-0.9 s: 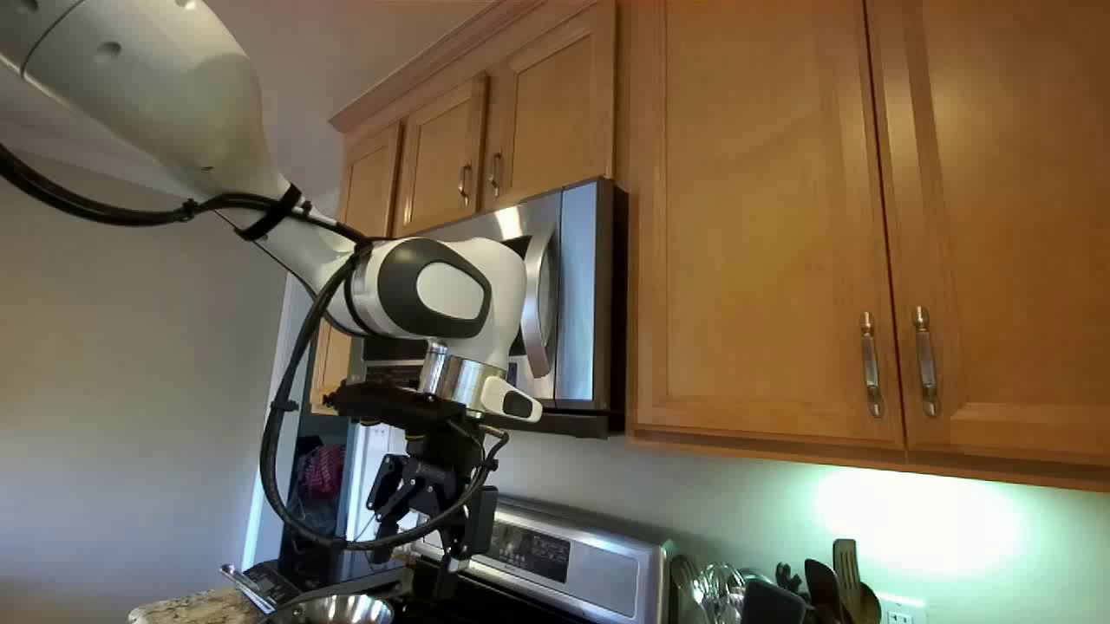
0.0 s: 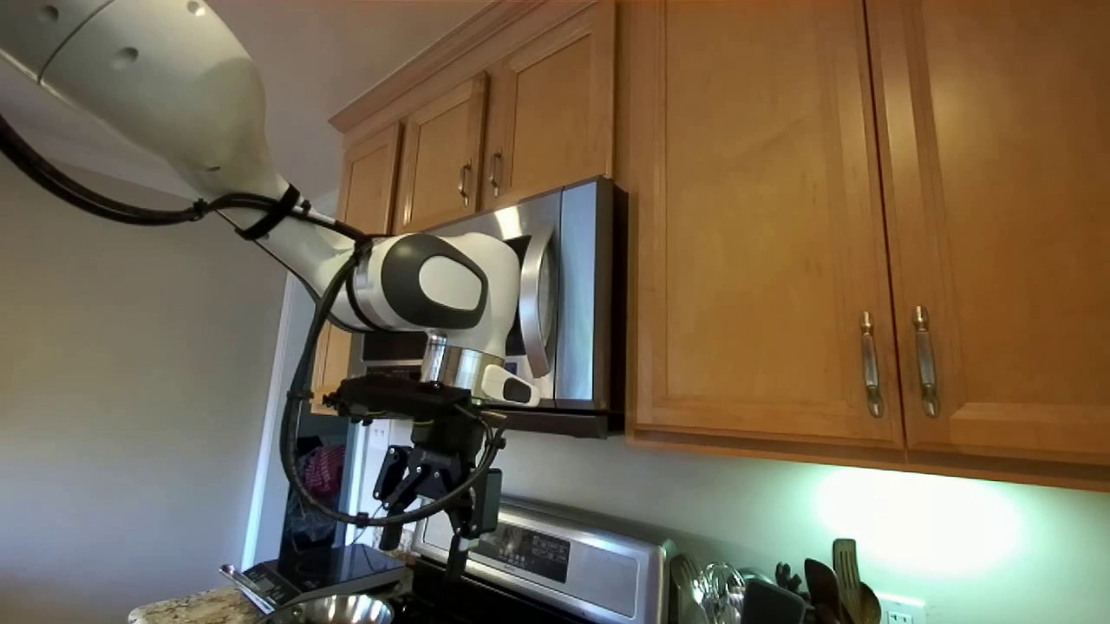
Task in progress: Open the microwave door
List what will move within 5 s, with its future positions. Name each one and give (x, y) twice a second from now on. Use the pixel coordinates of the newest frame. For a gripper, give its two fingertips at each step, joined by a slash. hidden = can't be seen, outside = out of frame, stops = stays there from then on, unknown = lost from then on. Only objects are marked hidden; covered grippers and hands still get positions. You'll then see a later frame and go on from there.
gripper: (453, 578)/(392, 553) (514, 476)/(452, 478) (545, 390)/(491, 403) (546, 383)/(493, 397) (553, 347)/(507, 361) (540, 307)/(500, 319) (551, 283)/(519, 294) (541, 296)/(525, 301) (540, 298)/(524, 302) (519, 308)/(502, 312) (476, 316)/(451, 323)

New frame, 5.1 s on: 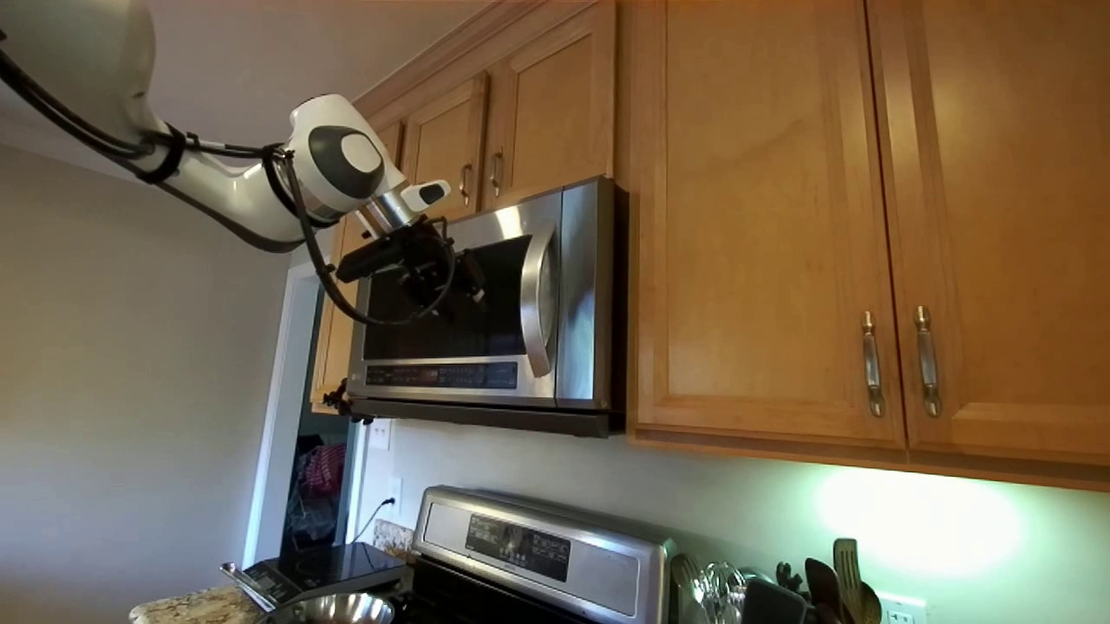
stainless steel microwave door: (456, 312) (456, 312) (456, 312) (456, 312) (456, 312) (456, 312) (456, 312) (456, 312) (444, 307) (423, 300) (421, 300)
gripper: (484, 313)/(455, 323) (526, 298)/(487, 311) (545, 298)/(505, 309) (551, 305)/(522, 311) (544, 307)/(526, 311) (543, 308)/(525, 311) (542, 308)/(523, 311) (539, 308)/(521, 312) (513, 304)/(494, 309) (472, 297)/(441, 309) (463, 311)/(420, 326)

